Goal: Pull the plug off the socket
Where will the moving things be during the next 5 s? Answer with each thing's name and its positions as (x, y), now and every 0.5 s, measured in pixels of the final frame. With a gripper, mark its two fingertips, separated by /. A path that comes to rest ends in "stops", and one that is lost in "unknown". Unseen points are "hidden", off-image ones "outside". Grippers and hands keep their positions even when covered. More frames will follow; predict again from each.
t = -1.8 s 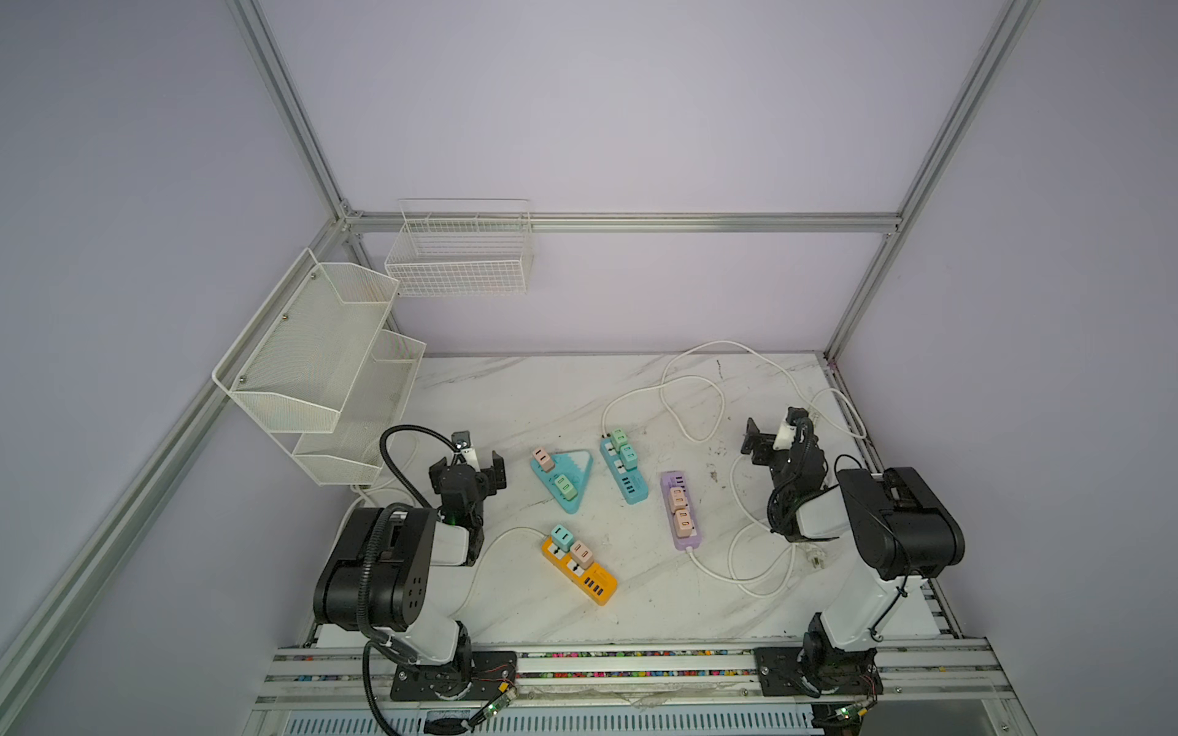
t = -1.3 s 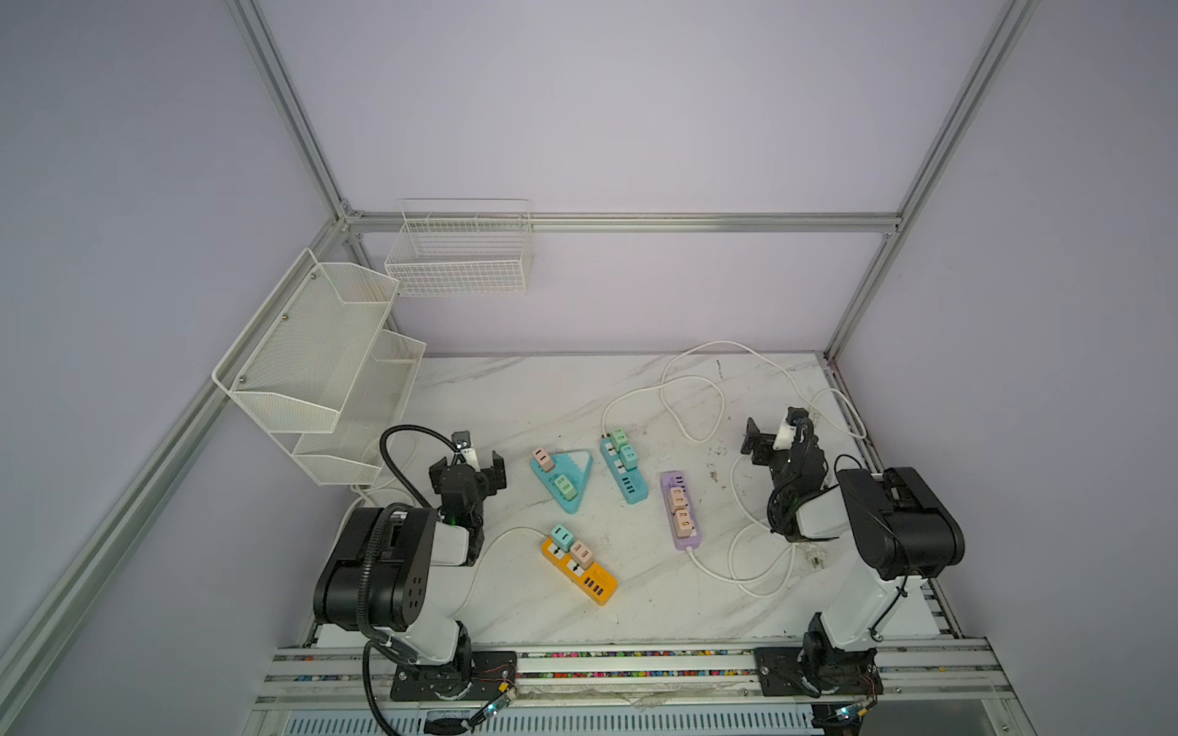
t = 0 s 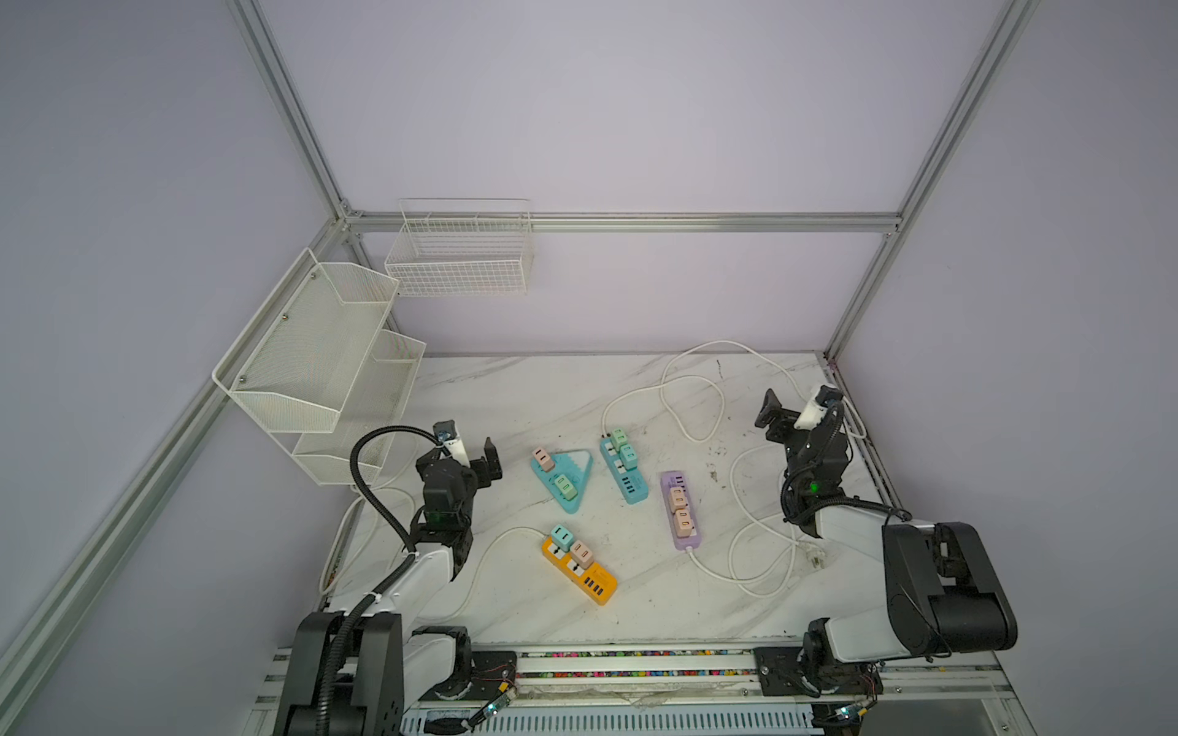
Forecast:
robot's left gripper: (440, 447)/(488, 440) (434, 470)/(474, 443) (453, 463)/(489, 437) (482, 470)/(517, 445) (543, 464)/(581, 451) (590, 486)/(628, 478) (606, 495)/(641, 485) (612, 499)/(646, 487) (614, 503)/(647, 489) (632, 505)/(658, 491) (651, 506)/(671, 493)
robot's right gripper: (769, 392)/(812, 402) (769, 385)/(803, 405) (741, 399)/(773, 415) (702, 403)/(737, 416) (673, 435)/(713, 443) (666, 473)/(707, 477) (662, 490)/(697, 490) (661, 496)/(685, 494) (665, 501)/(679, 500) (667, 502)/(679, 501) (672, 511)/(684, 510)

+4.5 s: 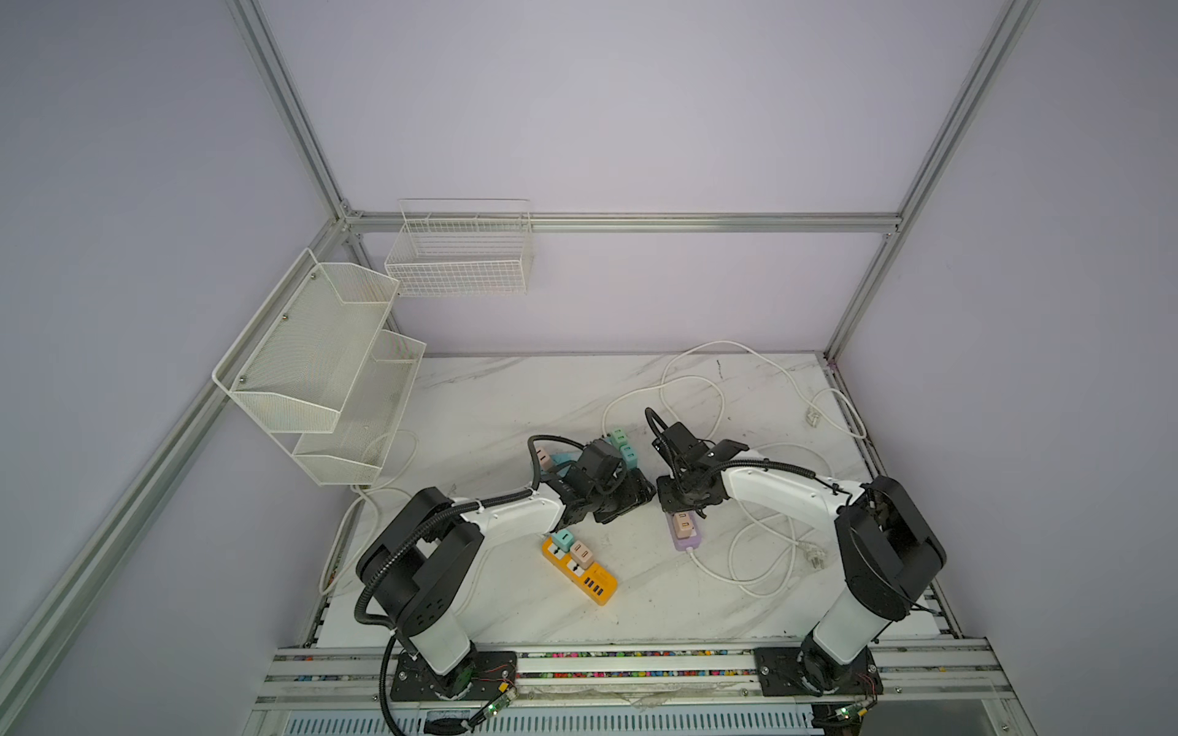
purple power strip: (681, 510) (685, 521) (685, 523) (685, 522) (687, 521) (696, 524) stops
pink plug: (685, 523) (690, 534) (690, 535) (691, 535) (693, 534) (701, 538) stops
robot's left gripper: (630, 505)/(656, 490) (649, 506)/(670, 494) (659, 504)/(673, 495) (659, 506)/(671, 499) (660, 506)/(674, 498) (668, 500)/(682, 492) (682, 495)/(694, 489) stops
robot's right gripper: (667, 502)/(679, 500) (672, 511)/(684, 509) (672, 513)/(684, 512) (671, 513)/(683, 512) (673, 511)/(685, 509) (685, 513)/(697, 513) stops

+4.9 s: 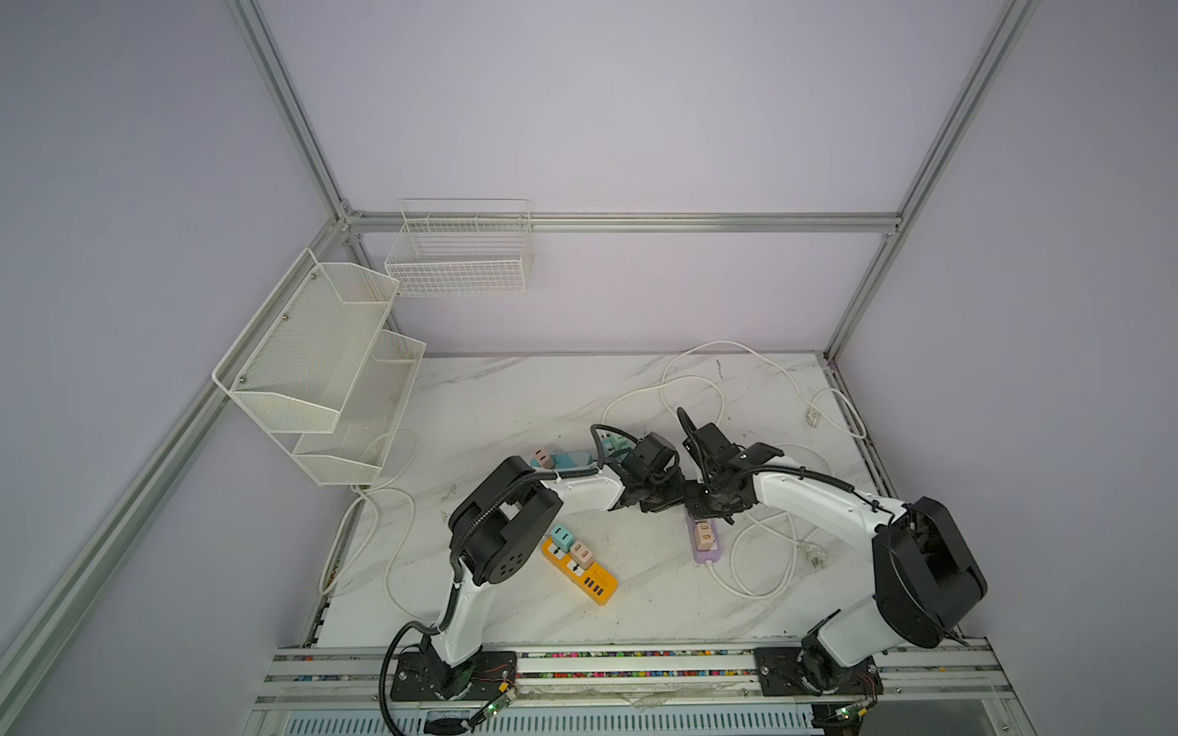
pink plug: hidden hidden hidden (698, 462) (675, 450) (662, 448) stops
robot's left gripper: (683, 500)/(691, 497) (683, 500)/(692, 497) (682, 485)/(693, 482) (667, 441)/(682, 437) (645, 453)/(663, 449) (630, 452)/(649, 446) (629, 451)/(649, 446) (630, 452)/(650, 447) (628, 462)/(648, 457) (632, 485)/(652, 479) (635, 495)/(654, 488)
robot's right gripper: (692, 509)/(704, 508) (701, 494)/(714, 494) (723, 468)/(735, 471) (700, 454)/(709, 459) (672, 442)/(679, 447) (653, 439)/(660, 444) (649, 440)/(658, 445) (650, 438)/(669, 447) (666, 436)/(691, 443) (690, 481)/(722, 485) (694, 528)/(728, 531)

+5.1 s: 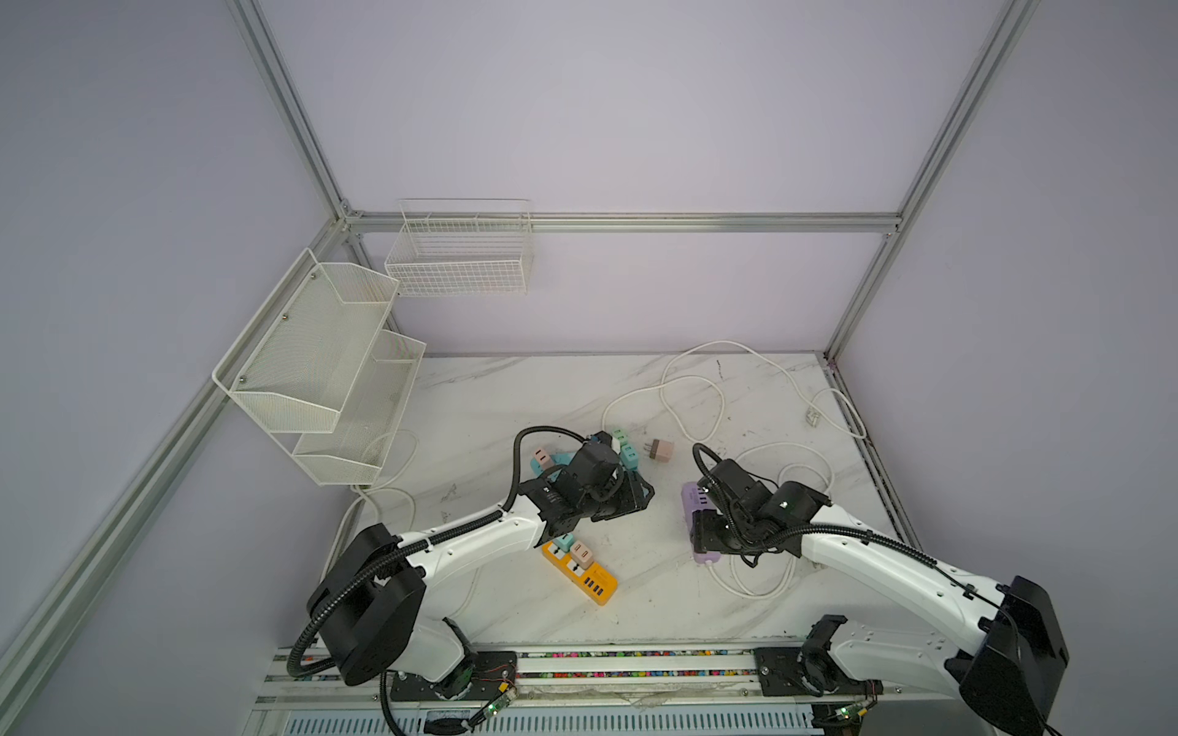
purple power strip: (699, 523) (699, 523) (699, 523) (701, 510) (705, 500) stops
robot's left gripper: (635, 497)/(654, 491) (641, 499)/(660, 493) (645, 506)/(664, 499) (661, 518)/(679, 511) (678, 502)/(695, 496) (691, 497)/(706, 491) (692, 505)/(705, 499) stops
robot's right gripper: (693, 537)/(726, 539) (691, 539)/(714, 541) (695, 543)/(710, 544) (694, 531)/(707, 532) (700, 518)/(712, 518) stops

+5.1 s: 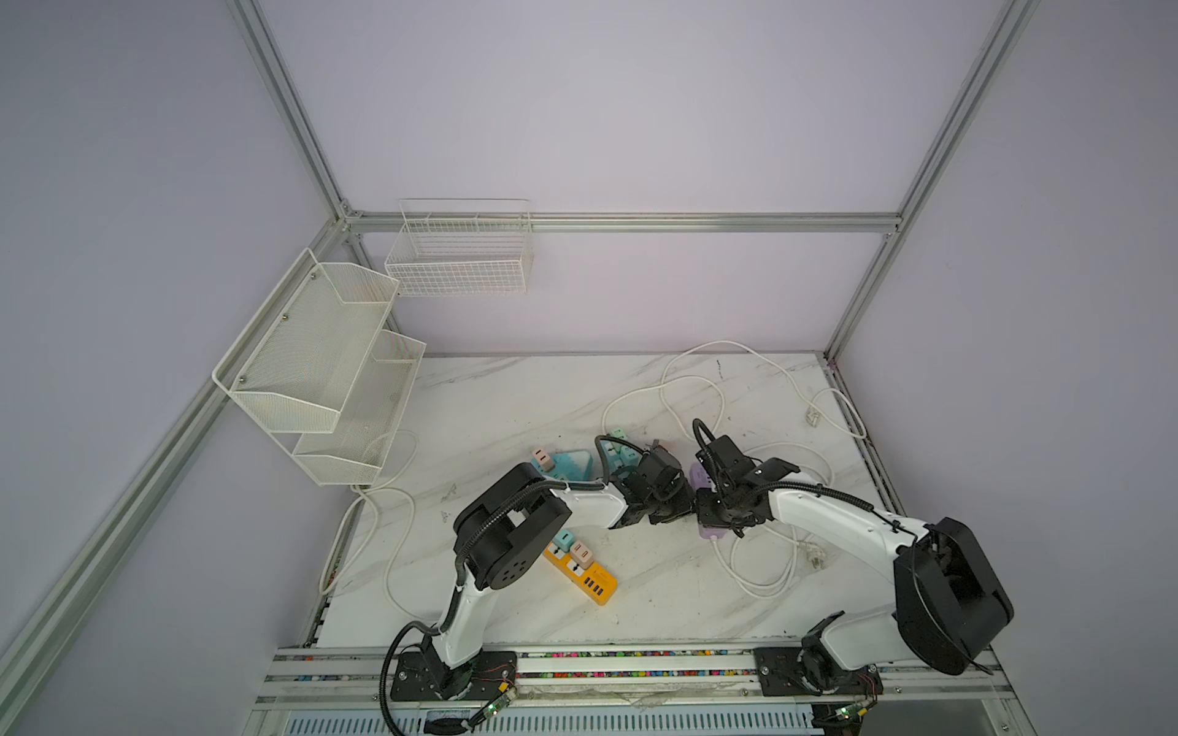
robot's left gripper: (691, 511)/(702, 506) (693, 510)/(704, 506) (692, 498)/(706, 494) (653, 475)/(671, 470) (613, 466)/(637, 462) (576, 478)/(616, 477) (556, 477)/(602, 474) (551, 479)/(597, 475) (548, 478)/(594, 473) (542, 476)/(588, 470) (532, 484)/(578, 474)
robot's right gripper: (703, 516)/(716, 517) (706, 499)/(719, 500) (710, 472)/(723, 474) (697, 461)/(709, 464) (667, 464)/(677, 468) (663, 473)/(672, 478) (653, 468)/(662, 474) (646, 464)/(658, 472) (650, 465)/(670, 475) (636, 475)/(660, 477) (627, 493)/(655, 489)

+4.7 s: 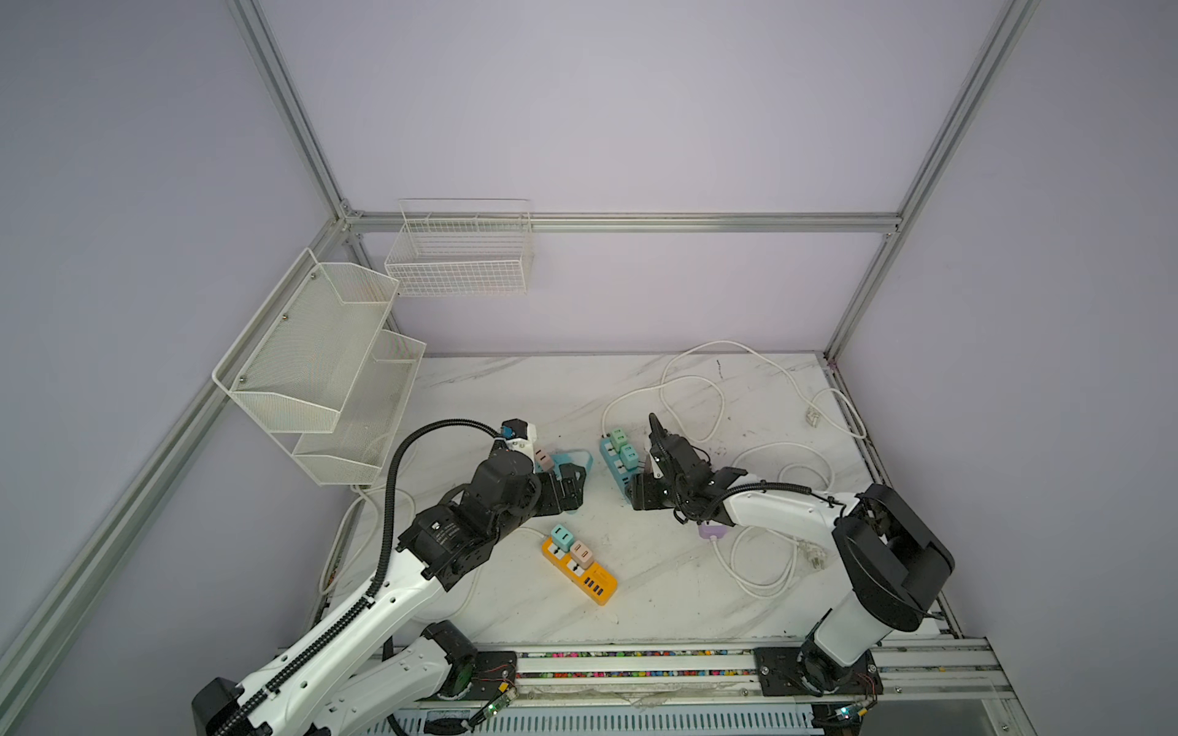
blue rectangular power strip with green plugs: (624, 466) (624, 467) (625, 475) (636, 498) (645, 513) stops
robot's left gripper: (538, 478)/(584, 471) (530, 489)/(575, 477) (534, 490)/(578, 476) (548, 491)/(590, 477) (564, 491)/(605, 479) (580, 496)/(619, 485) (599, 500)/(627, 490) (611, 501)/(631, 492) (620, 507)/(633, 501) stops
robot's right gripper: (628, 490)/(653, 488) (619, 494)/(647, 488) (620, 493)/(640, 488) (635, 524)/(657, 520) (641, 542)/(663, 539) (648, 542)/(679, 538) (634, 516)/(665, 512) (643, 475)/(670, 474) (636, 479)/(659, 476) (631, 480)/(653, 476) (633, 484)/(649, 480)

